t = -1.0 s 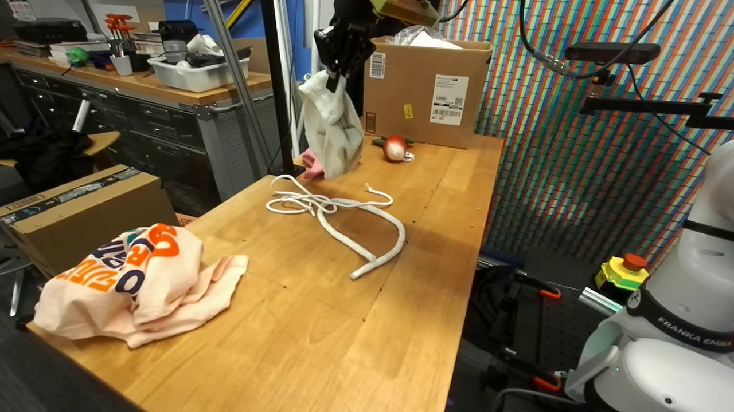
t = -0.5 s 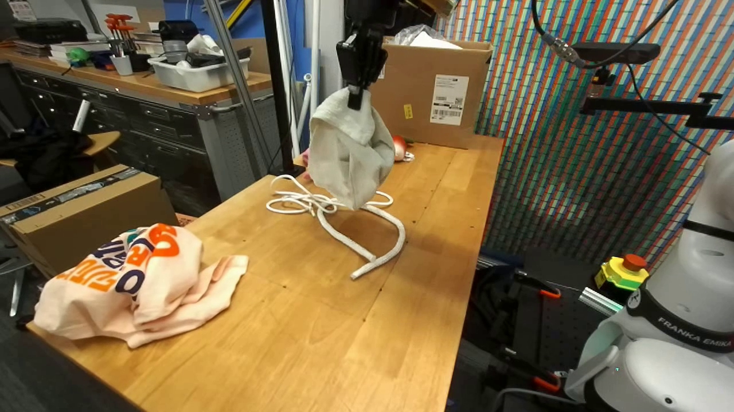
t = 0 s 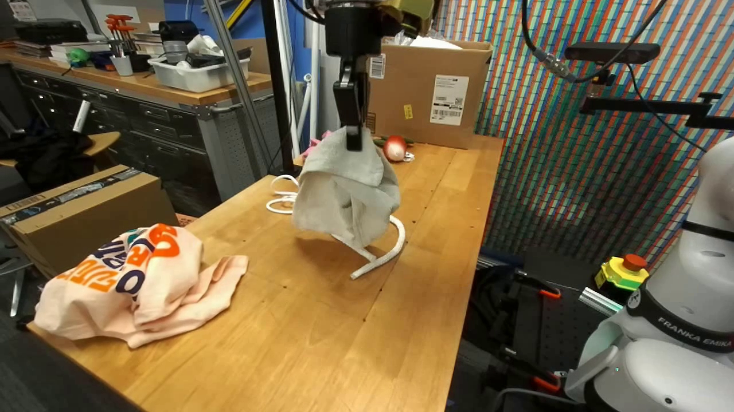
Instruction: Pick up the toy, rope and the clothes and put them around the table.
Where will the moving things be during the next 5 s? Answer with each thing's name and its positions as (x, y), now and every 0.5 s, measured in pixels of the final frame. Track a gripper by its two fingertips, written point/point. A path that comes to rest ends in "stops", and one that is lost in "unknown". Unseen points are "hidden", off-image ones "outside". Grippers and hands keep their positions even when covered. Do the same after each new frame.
white towel: (346, 190) (336, 244) (336, 274) (335, 288) (341, 303) (342, 332) (343, 354) stops
gripper: (356, 148)/(355, 150) (345, 208)/(346, 210) (352, 231)/(353, 232) (344, 241)/(344, 240) (362, 250)/(362, 249) (362, 249)/(363, 244) (345, 227)/(344, 235) (322, 215)/(316, 236) (330, 218)/(319, 242) (343, 215)/(329, 239) (358, 211)/(342, 233)

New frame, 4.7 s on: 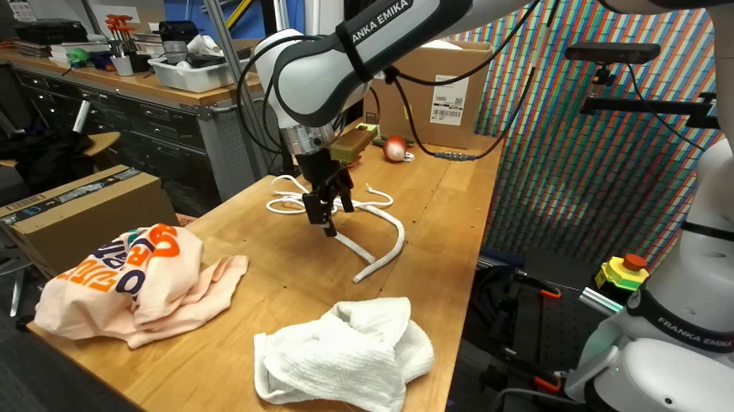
thick white rope: (365, 237) (365, 237) (365, 237) (366, 237) (368, 236) (371, 235) (392, 227) (413, 219) (429, 213) (444, 211) (453, 209)
gripper: (349, 211)/(334, 234) (359, 216)/(344, 239) (358, 222)/(340, 244) (355, 224)/(336, 246) (351, 227)/(341, 238) (359, 230)/(356, 232) (396, 225)/(395, 227) (416, 216)/(414, 218) (432, 210)/(430, 212) (453, 210)/(450, 211) (460, 204)/(447, 209)

